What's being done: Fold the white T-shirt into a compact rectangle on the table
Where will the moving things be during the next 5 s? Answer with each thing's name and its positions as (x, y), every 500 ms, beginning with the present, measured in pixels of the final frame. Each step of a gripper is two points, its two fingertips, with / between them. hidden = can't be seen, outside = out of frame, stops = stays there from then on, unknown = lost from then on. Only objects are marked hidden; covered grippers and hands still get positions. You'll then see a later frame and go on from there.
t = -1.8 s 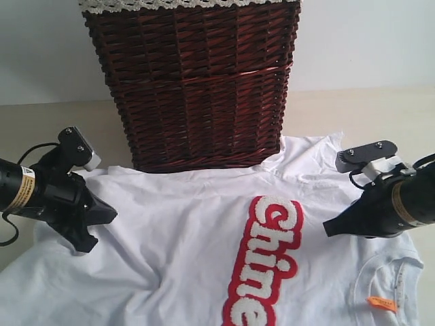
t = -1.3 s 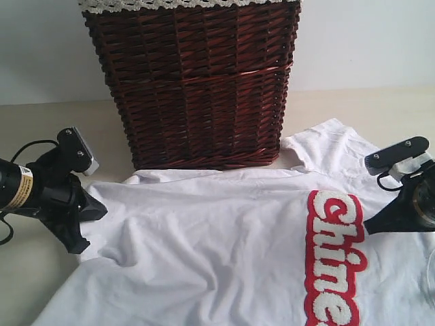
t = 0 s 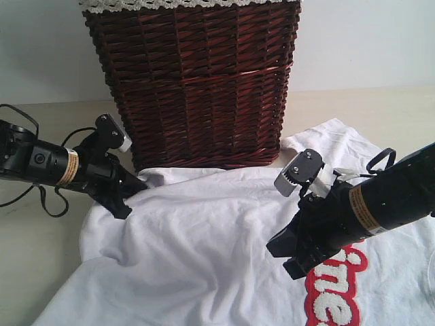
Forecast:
robot's left gripper: (144, 190)/(144, 190) (131, 161)/(131, 161) (106, 264)/(107, 265) outside outside outside (88, 209)/(88, 210) (108, 225)/(108, 225) (49, 304)/(49, 305) (13, 301)/(13, 301) (30, 277)/(31, 277)
robot's right gripper: (268, 247)/(268, 247) (266, 249)/(266, 249) (266, 240)/(266, 240) (266, 228)/(266, 227) (358, 61)/(359, 61) outside outside outside outside outside outside

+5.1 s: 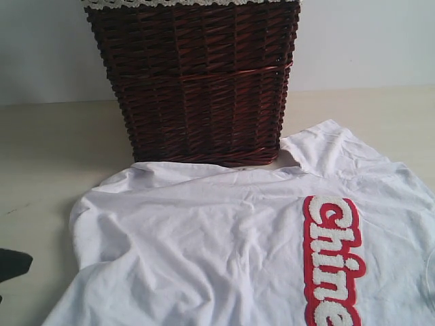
robot's left gripper: (27, 260)/(27, 260) (27, 176)/(27, 176) (16, 163)/(17, 164) (17, 166)/(17, 166) (36, 229)/(47, 239) (25, 270)/(35, 279) (12, 281)/(12, 281) (84, 258)/(84, 258) (80, 208)/(80, 208) outside outside

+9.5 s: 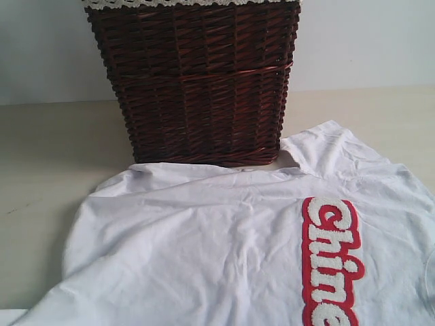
white T-shirt with red lettering: (251, 244) (239, 245) (243, 244) (247, 244) (246, 244) (244, 244) (239, 244) (229, 244) (223, 245) stops
robot's left gripper: outside outside outside outside (86, 202)/(87, 202) (86, 209)/(86, 209) (37, 201)/(38, 201) (54, 152)/(54, 152) (85, 172)/(85, 172) (75, 196)/(75, 196) (60, 170)/(61, 170)

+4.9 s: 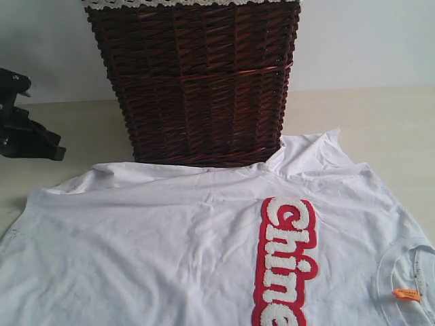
robot's left gripper: (58, 143)/(58, 143) (61, 294)/(61, 294) (43, 316)/(42, 317) (22, 224)/(30, 275) outside outside (9, 255)/outside outside outside stops

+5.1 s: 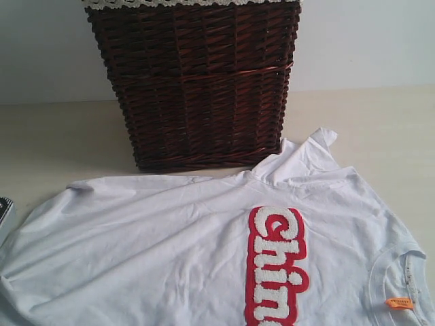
robot's right gripper: outside (403, 264)/(403, 265) (353, 119)/(353, 119) (403, 97)/(403, 97) (408, 109)/(408, 109) (395, 156)/(395, 155) (383, 178)/(383, 178) (378, 251)/(366, 200) (371, 283)/(356, 230) outside/(395, 259) outside/(398, 278)

